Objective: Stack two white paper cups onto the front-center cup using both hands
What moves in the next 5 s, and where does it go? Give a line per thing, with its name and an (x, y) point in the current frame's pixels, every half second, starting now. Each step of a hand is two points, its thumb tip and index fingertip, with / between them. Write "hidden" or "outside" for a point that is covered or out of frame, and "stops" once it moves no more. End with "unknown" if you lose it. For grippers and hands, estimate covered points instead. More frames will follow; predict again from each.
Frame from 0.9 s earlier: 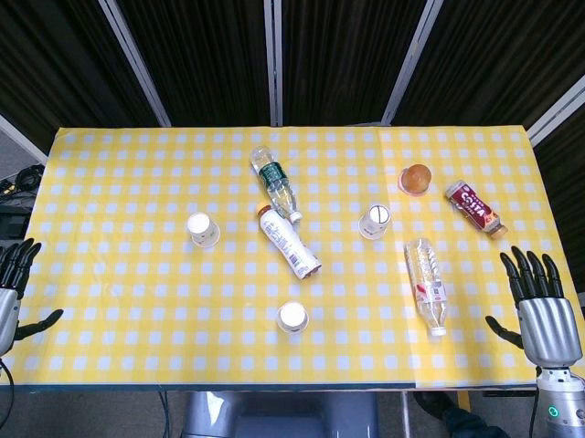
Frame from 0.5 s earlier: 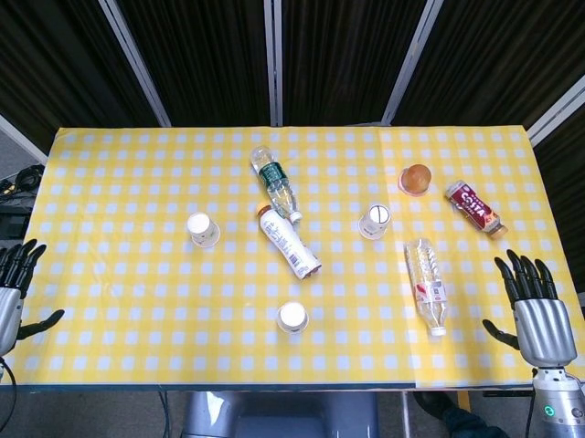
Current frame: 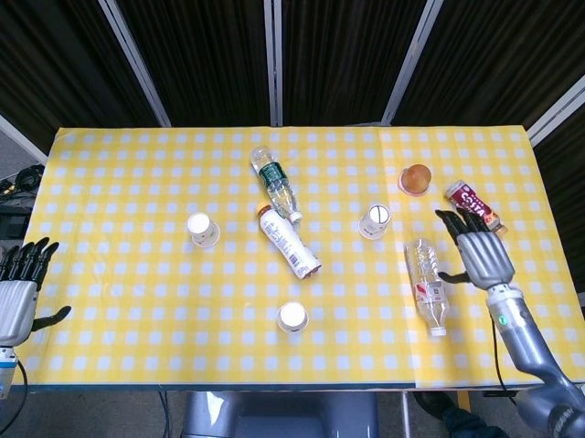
white paper cup with black line: (375, 222) (375, 222) (374, 220) (363, 216) (331, 266) (298, 314) (292, 317) stops
left robot hand: (70, 308)/(58, 243) (66, 304)/(53, 239) (64, 302)/(49, 237) (65, 303)/(50, 238) (69, 304)/(55, 238) (66, 305)/(50, 239) (66, 306)/(51, 239) (65, 305)/(49, 238) (66, 303)/(51, 237) (111, 270)/(112, 203) (178, 244)/(194, 187)
right robot hand: (439, 274)/(436, 211) (386, 233)/(378, 180) (377, 226)/(372, 196) (367, 222)/(362, 197) (340, 276)/(326, 250) (314, 320)/(291, 299) (302, 322)/(277, 302) (317, 322)/(276, 288) (359, 303)/(318, 255) (435, 304)/(420, 245) (461, 301)/(456, 241)

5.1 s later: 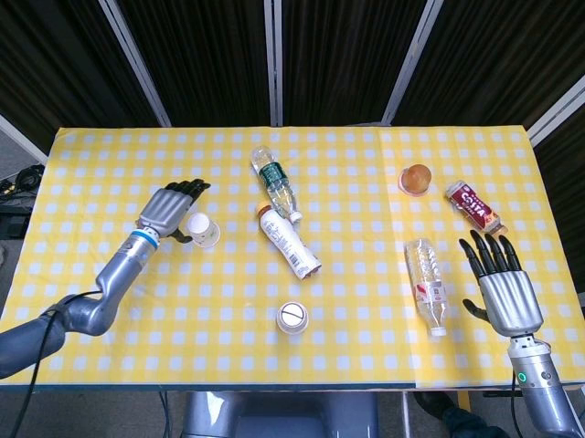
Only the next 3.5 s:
white paper cup: (203, 230) (202, 230) (216, 242) (254, 271) (280, 302) (290, 314) (289, 317) (289, 319)
left robot hand: (192, 239)/(210, 184) (197, 239)/(211, 206) (207, 252)/(219, 226) (239, 281)/(258, 256) (265, 310)/(289, 289) (275, 319)/(301, 303) (274, 321)/(299, 306) (270, 310)/(317, 277)
right robot hand: (463, 300)/(460, 240) (465, 300)/(462, 239) (465, 300)/(463, 238) (466, 300)/(464, 238) (471, 299)/(473, 236) stops

